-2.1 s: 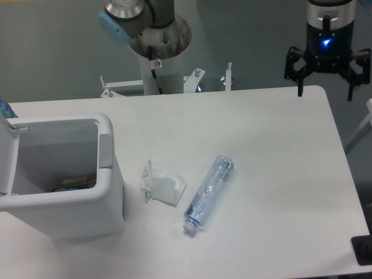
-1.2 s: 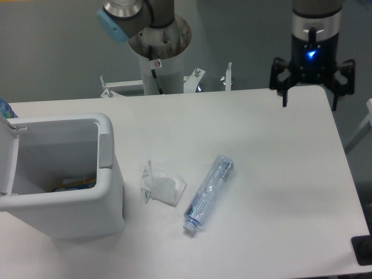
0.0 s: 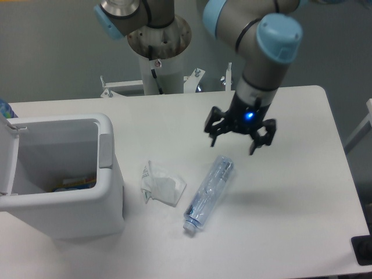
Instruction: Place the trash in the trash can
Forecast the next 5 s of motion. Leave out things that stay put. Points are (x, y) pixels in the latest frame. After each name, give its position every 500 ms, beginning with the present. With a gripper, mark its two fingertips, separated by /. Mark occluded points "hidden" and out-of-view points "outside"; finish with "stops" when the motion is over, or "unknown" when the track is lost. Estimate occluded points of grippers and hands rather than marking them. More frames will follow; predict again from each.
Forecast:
crumpled white wrapper: (162, 185) (162, 185) (162, 185) (162, 185) (162, 185) (162, 185) (162, 186) (163, 187) (168, 188) (175, 184) (183, 185)
gripper: (249, 152)/(214, 144) (220, 174)/(185, 167) (202, 180)/(170, 172) (189, 182)/(158, 174) (189, 184)/(158, 179) (186, 189)/(158, 185) (179, 186)/(155, 183) (171, 185)/(160, 184) (168, 183)/(163, 182) (173, 175)/(168, 174) (176, 176)/(171, 175)

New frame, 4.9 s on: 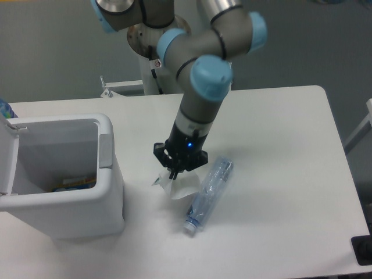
crumpled white wrapper: (180, 185) (195, 186) (183, 176) (144, 162) (100, 151) (80, 148) (60, 146) (54, 153) (59, 165) (65, 175) (72, 185)
gripper: (174, 176)/(169, 175) (192, 176)/(185, 175) (197, 169)/(189, 168) (139, 141)/(130, 139) (83, 137)/(75, 134) (51, 138)/(43, 135) (41, 138)/(33, 135) (40, 142)/(33, 139) (43, 157)/(36, 155) (67, 165)/(30, 151) (91, 164)/(45, 151)

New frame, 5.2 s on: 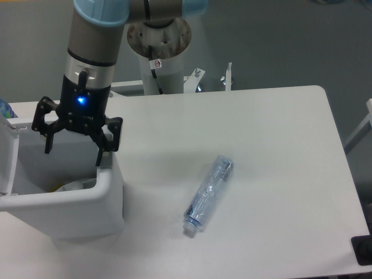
gripper: (98, 163)/(52, 151) (119, 160)/(68, 153) (181, 165)/(133, 168) (226, 183)/(181, 182) (238, 211)/(197, 204) (217, 227)/(182, 218) (202, 231)/(170, 220) (206, 234)/(174, 224) (205, 236)/(174, 226) (205, 235)/(175, 226) (200, 233)/(178, 226)

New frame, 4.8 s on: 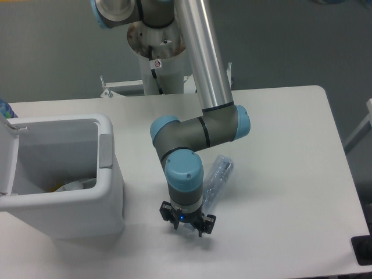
clear plastic bottle: (209, 194) (208, 192) (200, 188) (201, 188) (202, 189) (206, 189) (221, 203) (231, 214) (230, 221) (204, 218) (148, 199)
gripper: (201, 234)/(177, 227) (199, 231)/(180, 226) (198, 231)/(183, 226) (196, 230)/(185, 227) (197, 231)/(186, 228) (197, 231)/(187, 228) (225, 243)/(212, 241) (248, 261)/(232, 261) (248, 264)/(230, 265) (223, 246)/(202, 247) (159, 217)/(135, 218)

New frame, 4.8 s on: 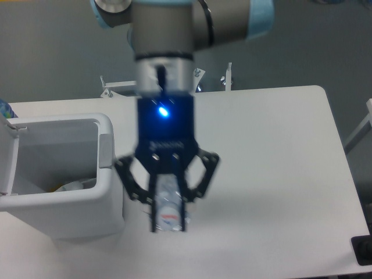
clear plastic bottle: (167, 208) (110, 182) (64, 162) (48, 158) (51, 163) (51, 166) (51, 170) (56, 184) stops
gripper: (181, 233)/(157, 233) (116, 196)/(90, 196) (44, 185)/(19, 182) (23, 186)/(0, 182) (33, 197)/(12, 193) (26, 202)/(5, 198) (26, 201)/(4, 195) (39, 193)/outside (115, 199)/(64, 194) (222, 192)/(171, 197) (266, 154)/(221, 152)

